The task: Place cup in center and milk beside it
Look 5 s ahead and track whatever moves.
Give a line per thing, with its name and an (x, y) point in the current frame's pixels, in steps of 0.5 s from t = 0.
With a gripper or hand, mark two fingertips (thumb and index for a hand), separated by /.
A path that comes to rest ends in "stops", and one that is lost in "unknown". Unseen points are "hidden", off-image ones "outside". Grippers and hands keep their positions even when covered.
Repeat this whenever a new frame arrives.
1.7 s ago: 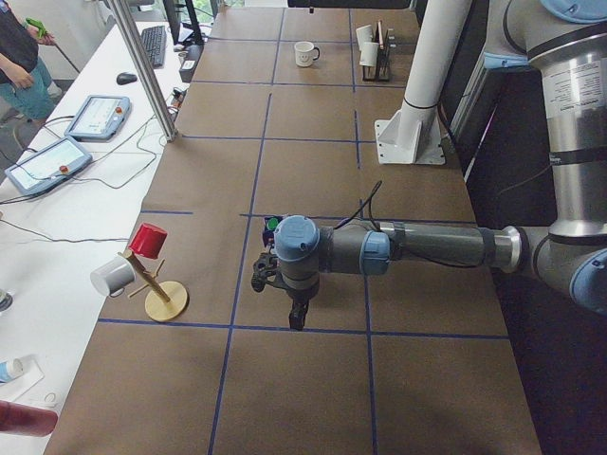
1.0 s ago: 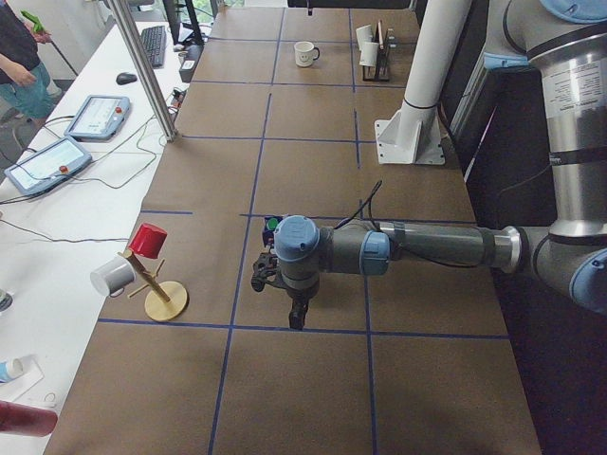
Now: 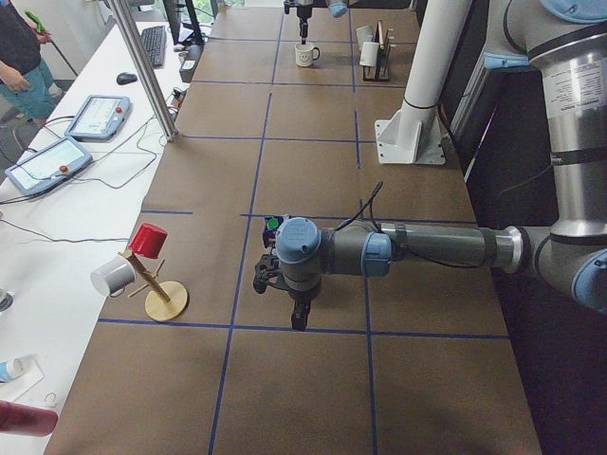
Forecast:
white mug with dark handle: (305, 54) (305, 55) (305, 56) (299, 58) (286, 68) (275, 94) (273, 110) (275, 122) stops
human hand on the right: (46, 35)/(50, 41) (51, 32)/(54, 38) (55, 28)/(57, 36) (54, 23)/(56, 30) (49, 15)/(53, 22) (49, 9)/(52, 15) stops
robot's left gripper: (303, 324)/(311, 291) (304, 325)/(311, 292) (304, 326)/(311, 293) (302, 325)/(310, 292) (302, 324)/(309, 291) (301, 323)/(309, 290) (301, 322)/(309, 290) (301, 322)/(309, 289) (300, 321)/(309, 289) (299, 320)/(307, 288) (289, 314)/(299, 283)
robot's right gripper: (304, 48)/(303, 40) (307, 54)/(305, 47) (304, 59)/(303, 53) (301, 58)/(301, 57) (285, 64)/(285, 64) (275, 91)/(275, 91) (274, 112)/(274, 112) (277, 120)/(278, 119) (278, 122)/(279, 120) (270, 116)/(275, 107) (262, 83)/(267, 72)

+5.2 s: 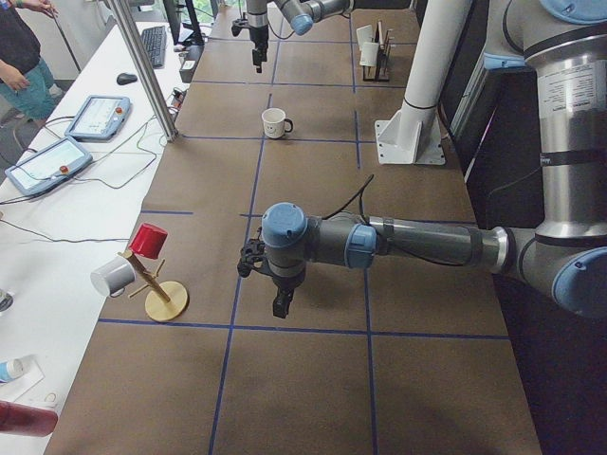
blue and white milk carton: hidden hidden (278, 242) (278, 242) (278, 242) (278, 242) (277, 240) (272, 226) (266, 211) (268, 180) (276, 137)
human hand on the right: (51, 9)/(54, 15) (52, 9)/(54, 15) (53, 10)/(54, 16) (51, 13)/(53, 19) (50, 15)/(52, 21) (50, 16)/(53, 22) (52, 12)/(51, 18) (52, 8)/(50, 14) (51, 4)/(50, 10) (50, 2)/(48, 7) (49, 0)/(47, 5)
robot's left gripper: (279, 308)/(291, 277) (266, 295)/(278, 264) (259, 280)/(266, 249) (245, 253)/(256, 223) (252, 235)/(260, 209) (264, 239)/(270, 214) (271, 242)/(276, 218) (272, 242)/(276, 226) (265, 222)/(268, 212) (260, 167)/(262, 159) (272, 128)/(273, 121)
robot's right gripper: (261, 66)/(265, 55) (269, 31)/(268, 21) (297, 12)/(294, 4) (312, 10)/(309, 3) stops

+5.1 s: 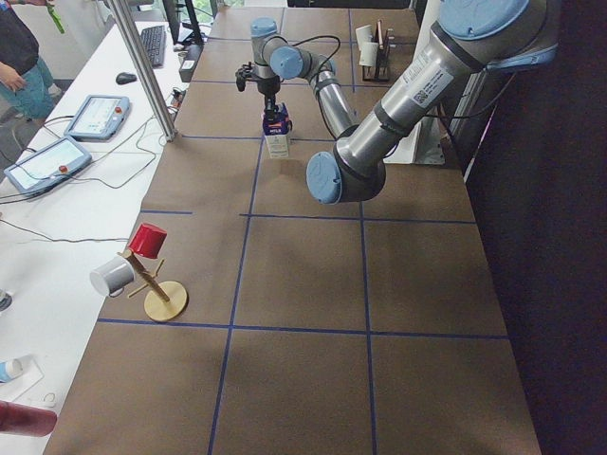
human hand on the right: (48, 0)/(46, 5) (49, 1)/(47, 5) (50, 1)/(47, 6) (50, 1)/(47, 6) (49, 1)/(47, 6) (48, 4)/(47, 10) (46, 7)/(47, 13) (39, 16)/(41, 23) (27, 30)/(29, 38) (18, 31)/(20, 38) (15, 32)/(17, 39)
robot's left gripper: (273, 124)/(273, 118) (271, 121)/(271, 115) (269, 122)/(270, 115) (267, 120)/(268, 105) (262, 118)/(266, 102) (245, 172)/(256, 153) (252, 255)/(265, 229) (287, 311)/(297, 280) (306, 324)/(315, 291) (305, 328)/(314, 296) (301, 332)/(311, 300)

